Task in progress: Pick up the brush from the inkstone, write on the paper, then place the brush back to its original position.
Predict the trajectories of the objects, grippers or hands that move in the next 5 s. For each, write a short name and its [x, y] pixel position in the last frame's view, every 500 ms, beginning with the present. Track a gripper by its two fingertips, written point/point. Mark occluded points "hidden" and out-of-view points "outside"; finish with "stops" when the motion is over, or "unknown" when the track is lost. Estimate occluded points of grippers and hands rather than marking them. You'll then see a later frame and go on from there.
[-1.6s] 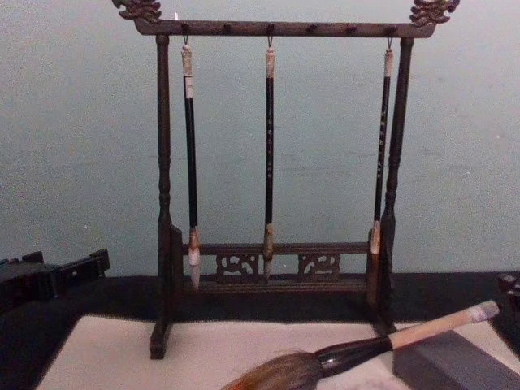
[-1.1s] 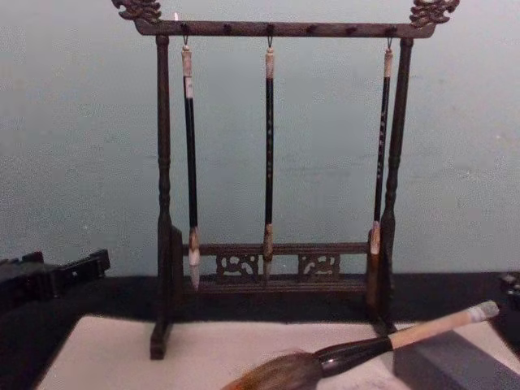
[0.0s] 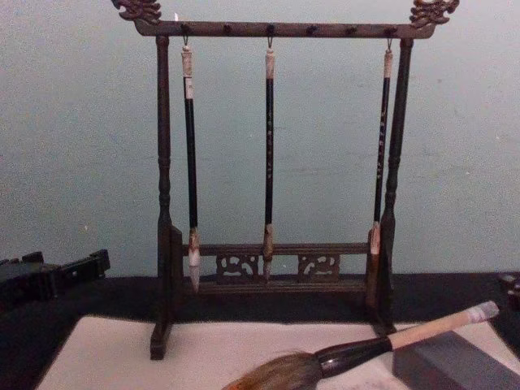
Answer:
robot's right gripper: [506, 277]/outside [506, 277]/outside [507, 275]/outside [515, 275]/outside outside outside outside [518, 282]/outside [505, 281]/[518, 332] [490, 283]/[503, 334] [484, 285]/[494, 338]

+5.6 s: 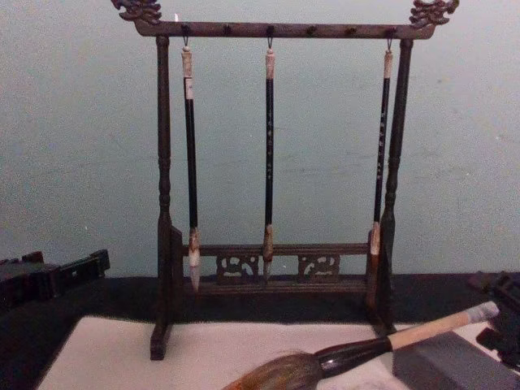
large calligraphy brush with wooden handle: [357, 353] [357, 353] [357, 352] [357, 352] [357, 353] [359, 351] [370, 315] [359, 284] [324, 307] [285, 343] [264, 372]
robot's right gripper: [477, 280]/[488, 332] [478, 281]/[488, 332] [479, 292]/[485, 322] [484, 304]/[486, 313] [484, 304]/[486, 313] [485, 303]/[487, 312] [501, 266]/[501, 275] [502, 218]/[502, 228] [441, 172]/[443, 181] [361, 181]/[366, 186] [332, 243]/[339, 245]

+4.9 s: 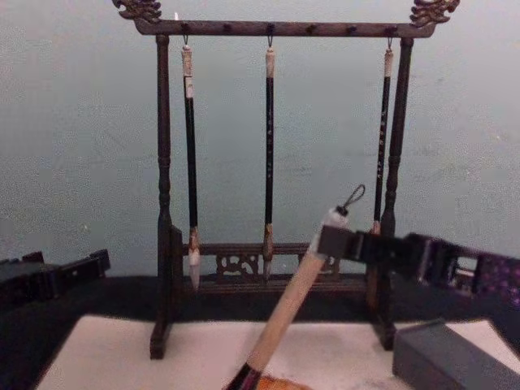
large calligraphy brush with wooden handle: [253, 372] [305, 371] [326, 357] [278, 347] [248, 365] [301, 372] [333, 349] [290, 352] [274, 377] [302, 380] [319, 327]
robot's right gripper: [329, 232]/[336, 234] [381, 250]/[387, 252] [444, 225]/[448, 228] [391, 187]/[395, 192] [341, 239]/[346, 244] [396, 256]/[400, 261] [462, 234]/[465, 240] [427, 188]/[429, 195] [361, 264]/[366, 268] [405, 274]/[409, 278] [450, 225]/[453, 231]

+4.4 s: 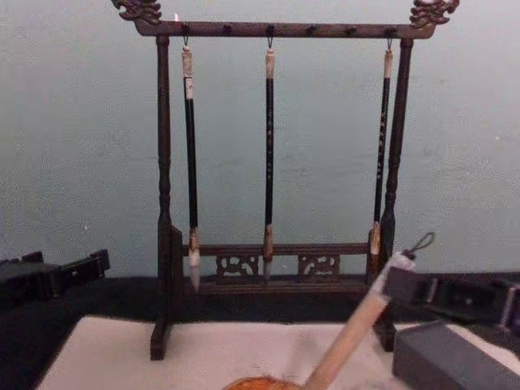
large calligraphy brush with wooden handle: [299, 388] [316, 338] [333, 285] [346, 291] [353, 302] [353, 305] [351, 301] [351, 306] [356, 323] [366, 336] [367, 345]
robot's right gripper: [394, 277]/[398, 281] [446, 236]/[449, 241] [464, 182]/[466, 190] [474, 197]/[476, 206] [478, 223]/[480, 231] [479, 234]/[481, 243] [476, 219]/[477, 227] [479, 223]/[481, 232] [484, 244]/[486, 253] [490, 266]/[492, 274] [491, 281]/[493, 290]

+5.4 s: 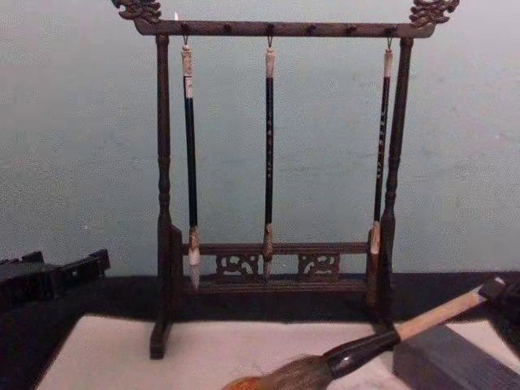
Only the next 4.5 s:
robot's right gripper: [490, 289]/[492, 297] [491, 294]/[493, 303] [493, 299]/[495, 308] [494, 299]/[496, 308] [487, 284]/[496, 314] [485, 286]/[511, 334] [496, 285]/outside [498, 291]/outside [482, 287]/outside [424, 301]/[478, 294]

